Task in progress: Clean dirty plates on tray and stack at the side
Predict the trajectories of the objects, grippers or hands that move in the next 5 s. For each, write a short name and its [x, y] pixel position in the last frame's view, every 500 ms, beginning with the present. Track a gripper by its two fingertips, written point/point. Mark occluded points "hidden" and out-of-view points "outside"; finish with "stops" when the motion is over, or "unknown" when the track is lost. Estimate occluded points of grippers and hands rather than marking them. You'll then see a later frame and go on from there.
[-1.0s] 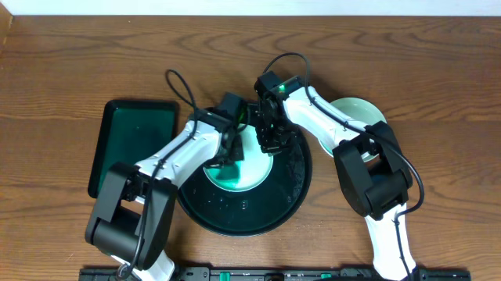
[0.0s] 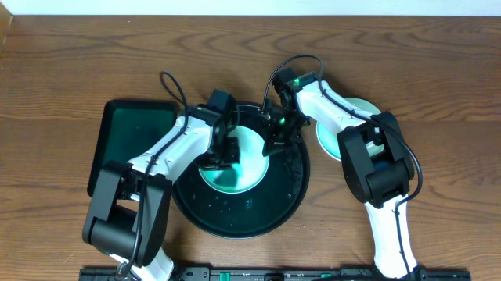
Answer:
mint green plate: [234, 159] [232, 158] [232, 157] [232, 156] [233, 138] [255, 122] [329, 105] [351, 125] [352, 130] stops
green sponge: [223, 169] [214, 160] [232, 158] [199, 137] [166, 136] [166, 135] [166, 135] [165, 136] [141, 141] [132, 144] [130, 146]
robot's left gripper: [225, 165]/[227, 165] [205, 151]/[207, 151] [230, 147]/[232, 147] [197, 126]/[199, 126] [159, 122]/[161, 122] [159, 120]/[161, 119] [159, 121]/[161, 120] [159, 121]/[161, 120] [131, 123]/[133, 123] [113, 142]/[139, 143] [88, 111]/[123, 109]
robot's right gripper: [265, 154]/[265, 154] [264, 154]/[264, 154] [264, 155]/[264, 155] [264, 155]/[264, 155] [271, 116]/[271, 116] [281, 118]/[281, 118] [346, 104]/[346, 104] [383, 129]/[391, 133] [333, 104]/[354, 104] [330, 102]/[356, 101] [368, 59]/[424, 54]

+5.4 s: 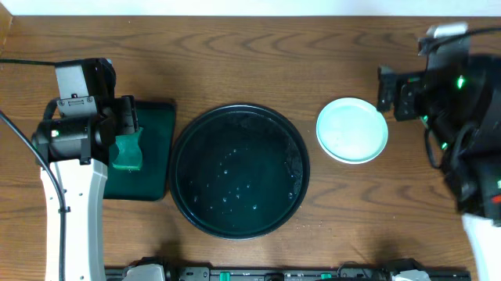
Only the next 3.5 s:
robot's left gripper: [88, 111]/[123, 109] [87, 111]/[123, 109] [87, 111]/[123, 109] [88, 111]/[123, 109] [131, 148]/[161, 146] [127, 162]/[158, 158] stops
robot's right gripper: [379, 72]/[435, 64] [364, 155]/[409, 148] [355, 164]/[398, 155] stops

